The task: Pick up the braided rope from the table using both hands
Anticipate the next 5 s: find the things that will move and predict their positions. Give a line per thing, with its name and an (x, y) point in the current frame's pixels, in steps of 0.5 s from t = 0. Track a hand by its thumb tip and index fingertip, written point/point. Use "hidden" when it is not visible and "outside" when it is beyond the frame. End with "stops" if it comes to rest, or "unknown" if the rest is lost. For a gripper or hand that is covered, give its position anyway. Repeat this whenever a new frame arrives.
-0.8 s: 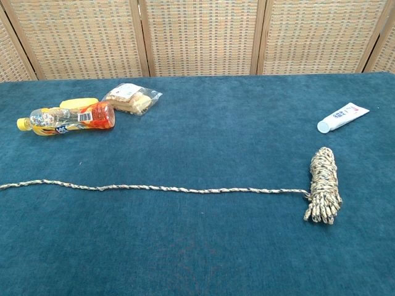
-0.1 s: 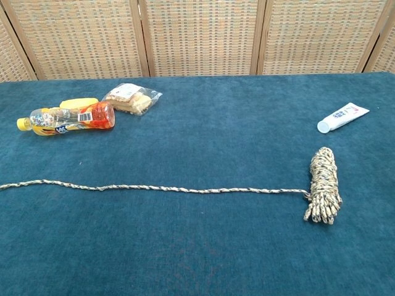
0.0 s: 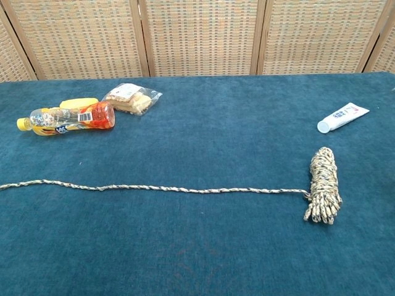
braided rope bundle: (323, 187) (323, 187) (327, 189) (326, 183) (320, 172) (316, 164) (319, 164) (320, 164) (322, 166) (322, 166) (315, 156)
left robot hand: outside outside outside outside outside (54, 173)/(59, 158) (65, 187)/(70, 175) (68, 189)/(71, 179) (67, 188)/(68, 179) (65, 179)/(65, 173) (56, 155)/(56, 152)
right robot hand: outside (351, 189)/(280, 163) (353, 189)/(303, 173) (345, 181)/(317, 171) (336, 171)/(314, 160) (331, 163)/(310, 151) (334, 163)/(313, 150) (335, 164)/(314, 151) (338, 165)/(317, 153) (338, 164)/(316, 153) (333, 157)/(312, 142)

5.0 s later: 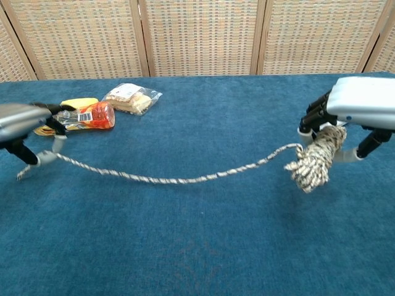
braided rope bundle: (315, 156) (259, 73) (244, 53) (225, 57) (205, 78) (191, 95) (182, 79) (204, 39) (231, 4) (235, 6) (239, 7)
left robot hand: (56, 155)/(56, 152) (17, 121)/(18, 117) (28, 111)/(28, 106) outside outside outside outside outside (90, 51)/(87, 46) (80, 75)/(79, 70) (66, 76)/(66, 21)
right robot hand: (333, 157)/(312, 142) (273, 91)/(259, 57) (256, 67)/(249, 41) (236, 67)/(233, 47) (217, 88)/(214, 68) (203, 105)/(199, 86) (194, 94)/(188, 69) (211, 47)/(206, 32) (230, 3)/(227, 0) (231, 5)/(229, 0) (233, 3)/(232, 0)

